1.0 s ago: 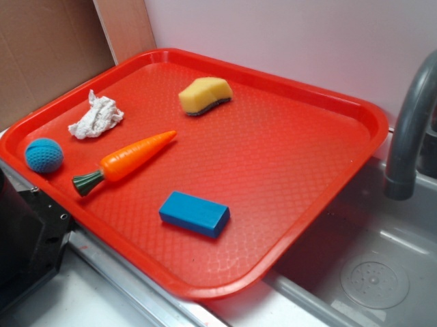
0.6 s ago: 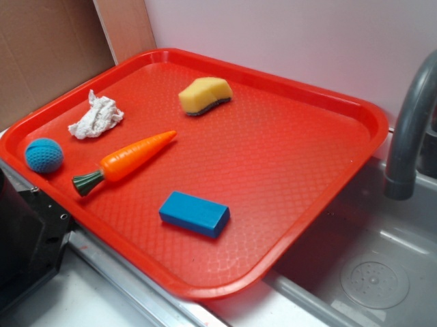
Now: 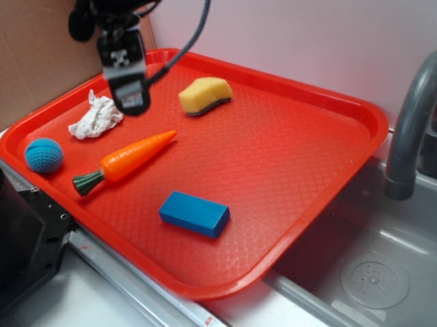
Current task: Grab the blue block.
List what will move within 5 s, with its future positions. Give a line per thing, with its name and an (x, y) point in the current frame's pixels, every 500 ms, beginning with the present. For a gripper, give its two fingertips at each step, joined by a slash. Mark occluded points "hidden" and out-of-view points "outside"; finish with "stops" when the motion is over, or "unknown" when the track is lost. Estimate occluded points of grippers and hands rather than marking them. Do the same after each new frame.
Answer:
blue rectangular block: (195, 214) (195, 214) (195, 214) (193, 217) (196, 219) (215, 206) (219, 205) (218, 207) (218, 207) (197, 154) (139, 70)
robot's right gripper: (141, 74)/(144, 109) (173, 150)/(132, 195) (182, 172)/(138, 211) (196, 205)/(164, 247) (186, 211)/(174, 243) (204, 184)/(197, 229) (230, 190)/(217, 234) (238, 195)/(206, 236) (232, 207)/(213, 236) (214, 177)/(206, 199) (140, 64)/(150, 82)

